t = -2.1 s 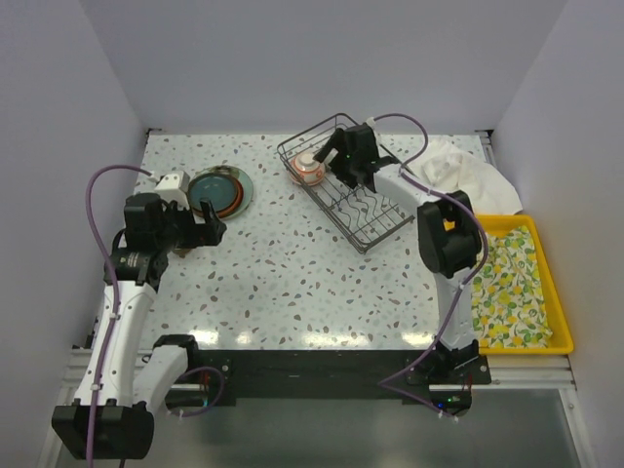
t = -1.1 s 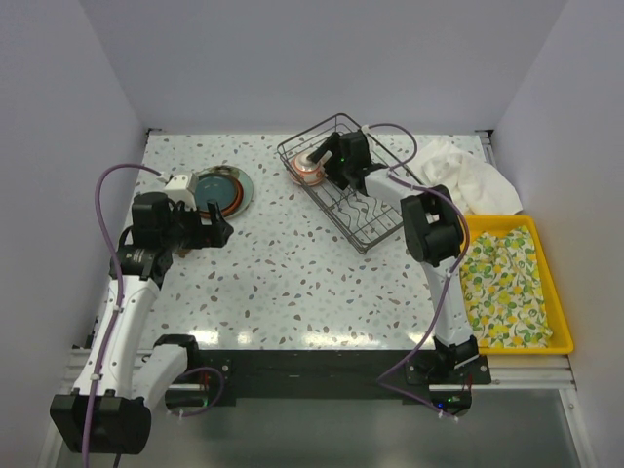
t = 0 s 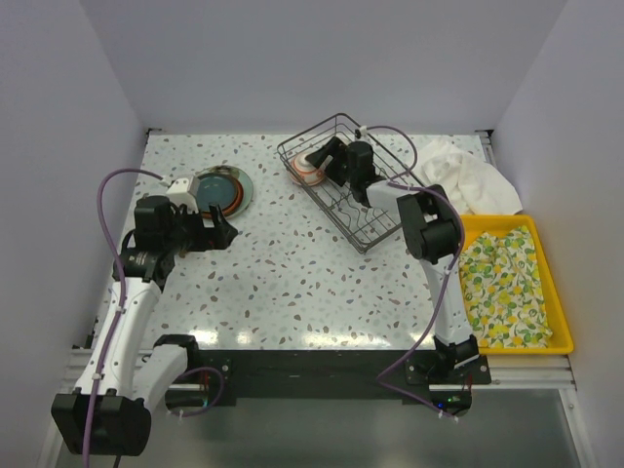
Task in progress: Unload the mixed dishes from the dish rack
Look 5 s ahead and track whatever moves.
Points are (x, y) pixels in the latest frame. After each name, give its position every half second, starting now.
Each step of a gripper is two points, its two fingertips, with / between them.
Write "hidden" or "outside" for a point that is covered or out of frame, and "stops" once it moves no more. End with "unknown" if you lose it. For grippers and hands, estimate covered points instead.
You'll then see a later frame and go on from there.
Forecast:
orange patterned bowl: (308, 169) (309, 168) (314, 172) (326, 166) hidden hidden (305, 235) (302, 242) (301, 240) (301, 242) (297, 238)
robot's left gripper: (206, 231)/(236, 231) (207, 231)/(237, 231) (209, 231)/(238, 231) (211, 228)/(240, 227) (214, 228)/(241, 223) (219, 228)/(245, 221) (236, 226)/(261, 217) (255, 228)/(276, 217) (270, 236)/(288, 226) (282, 245)/(292, 240) (284, 245)/(285, 245)
robot's right gripper: (307, 159)/(323, 170) (310, 159)/(325, 169) (314, 163)/(331, 171) (321, 153)/(342, 155) (336, 160)/(360, 151) (306, 217)/(321, 192) (294, 255)/(297, 232) (291, 259)/(292, 240) (290, 253)/(292, 236) (292, 258)/(291, 241) (295, 258)/(293, 240)

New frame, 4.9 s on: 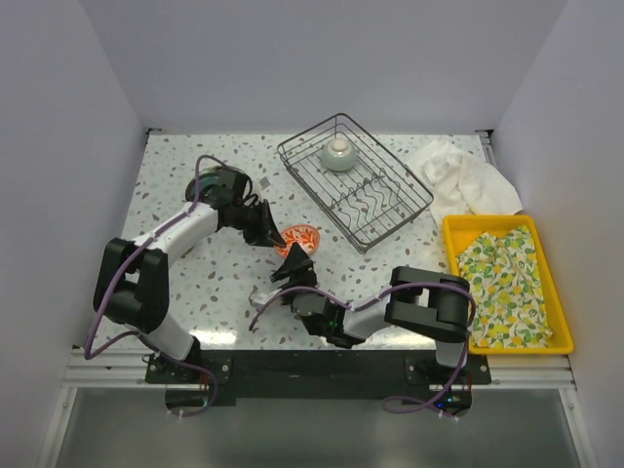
orange patterned bowl: (297, 241) (295, 225) (274, 228) (245, 240) (237, 244) (231, 246) stops
robot's left gripper: (284, 245)/(284, 245) (282, 230)/(282, 230) (257, 230)/(257, 229) (226, 247)/(227, 246) (214, 251)/(214, 251) (212, 253)/(219, 250) (203, 240)/(222, 231) (189, 241)/(216, 229) (187, 245)/(215, 234) stops
robot's right gripper: (295, 258)/(293, 242) (295, 265)/(295, 244) (295, 279)/(303, 250) (290, 295)/(304, 263) (299, 277)/(319, 248) (314, 244)/(338, 218) (330, 185)/(358, 163) (334, 149)/(365, 139) (328, 148)/(356, 155) (334, 144)/(356, 162) (334, 146)/(352, 168)

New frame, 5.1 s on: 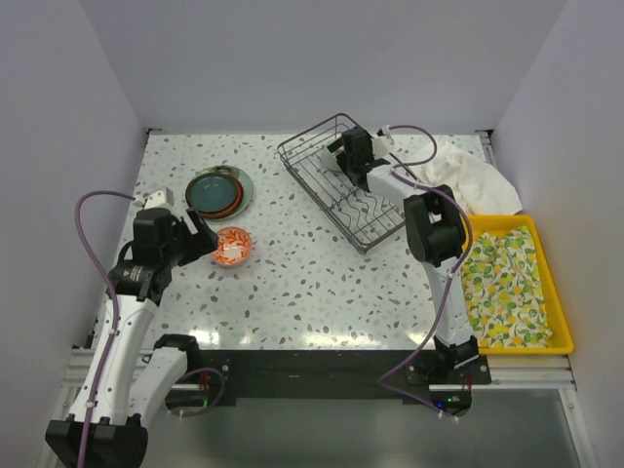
pale green bowl: (338, 154) (338, 153) (337, 151) (337, 151) (335, 156) (335, 156) (334, 155) (338, 153) (348, 166) hidden (315, 199)
robot's left gripper: (188, 248)/(216, 236) (188, 248)/(215, 236) (188, 248)/(215, 236) (188, 247)/(215, 235) (188, 246)/(216, 234) (188, 244)/(216, 233) (191, 244)/(218, 232) (195, 241)/(222, 230) (204, 238)/(229, 227) (212, 237)/(236, 226) (216, 237)/(240, 226)
robot's right gripper: (335, 147)/(351, 170) (338, 142)/(349, 168) (341, 146)/(349, 166) (342, 147)/(349, 166) (341, 151)/(350, 169) (339, 150)/(351, 166) (338, 144)/(352, 159) (342, 144)/(360, 153) (347, 156)/(369, 157) (334, 169)/(357, 155) (308, 210)/(319, 187)

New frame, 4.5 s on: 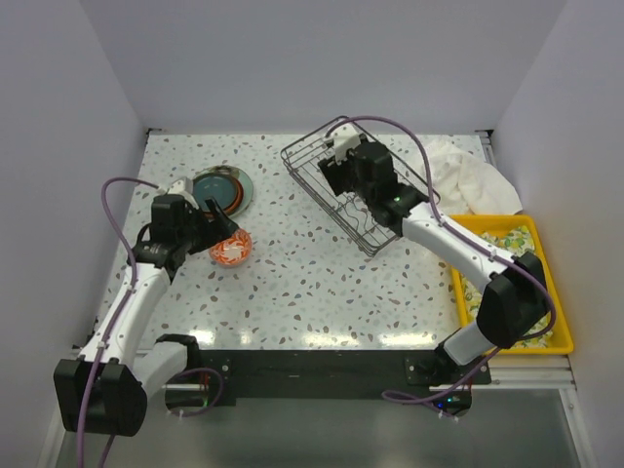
pale green bowl: hidden (315, 199) (295, 231) (293, 237) (293, 244) (293, 245) (293, 247) (293, 230) (281, 205) (244, 210) (236, 228)
robot's left gripper: (212, 237)/(236, 226) (216, 237)/(240, 226) (220, 230)/(244, 219) (237, 230)/(259, 219) (254, 224)/(274, 213) (266, 246)/(283, 240) (277, 250)/(281, 249) (279, 239)/(279, 238) (265, 209)/(265, 208) (225, 212)/(225, 212) (217, 236)/(218, 236)
robot's right gripper: (332, 172)/(355, 156) (307, 212)/(317, 189) (288, 246)/(290, 228) (285, 255)/(284, 241) (288, 263)/(283, 251) (288, 263)/(282, 251) (286, 265)/(279, 254) (286, 263)/(280, 250) (293, 262)/(290, 244) (296, 241)/(320, 214) (332, 207)/(366, 195)

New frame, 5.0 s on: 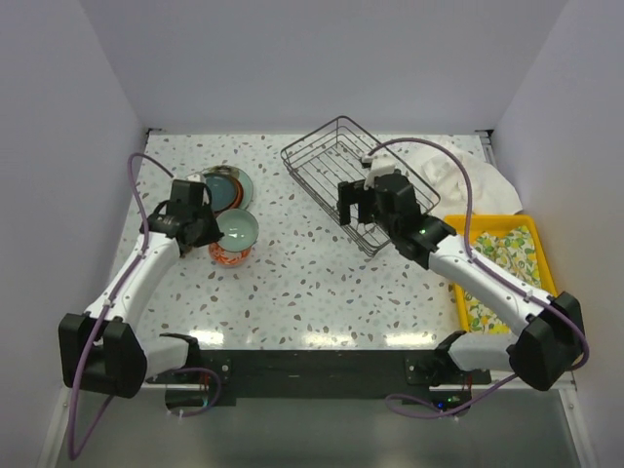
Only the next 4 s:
pale green bowl: (236, 230) (234, 235) (233, 241) (231, 244) stops
robot's left gripper: (217, 236)/(218, 236) (215, 242)/(216, 242) (213, 245)/(219, 243) (208, 248)/(218, 245) (208, 247)/(211, 246) (207, 251)/(213, 249) (176, 234)/(206, 224) (117, 247)/(160, 236) (84, 293)/(132, 286)
robot's right gripper: (337, 205)/(371, 195) (346, 211)/(378, 207) (346, 211)/(377, 207) (345, 211)/(376, 208) (345, 212)/(376, 208) (345, 212)/(376, 208) (364, 207)/(399, 203) (428, 206)/(469, 210) (459, 245)/(500, 252)

